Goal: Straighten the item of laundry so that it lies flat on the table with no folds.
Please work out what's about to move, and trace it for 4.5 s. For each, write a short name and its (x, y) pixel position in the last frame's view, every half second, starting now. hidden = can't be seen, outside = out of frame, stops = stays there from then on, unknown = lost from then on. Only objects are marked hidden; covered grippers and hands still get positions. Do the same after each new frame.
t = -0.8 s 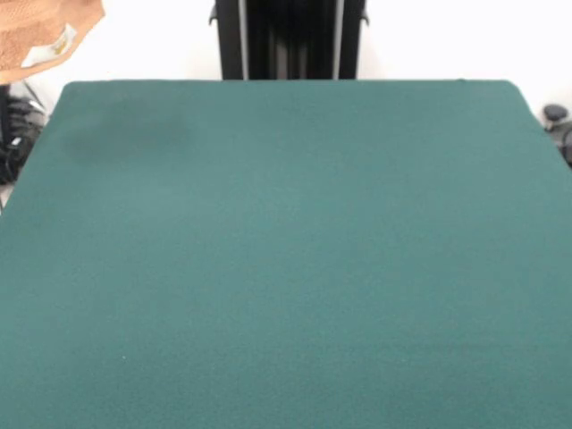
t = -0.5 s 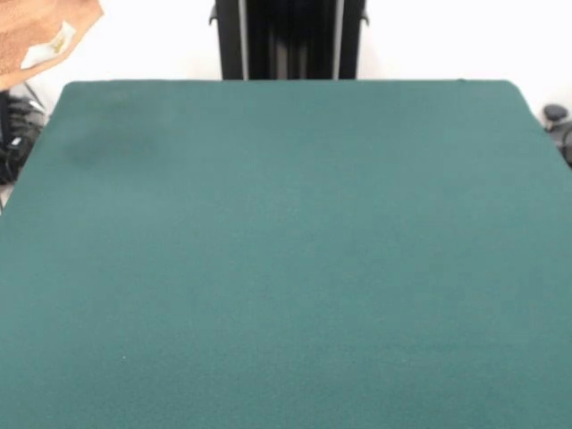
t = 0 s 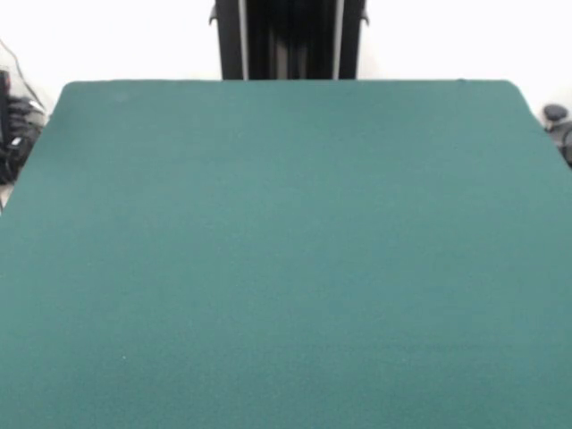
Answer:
orange towel: hidden (7, 18) hidden (16, 38) (18, 23) (29, 23) (31, 20) (45, 23) (57, 25) (76, 28)

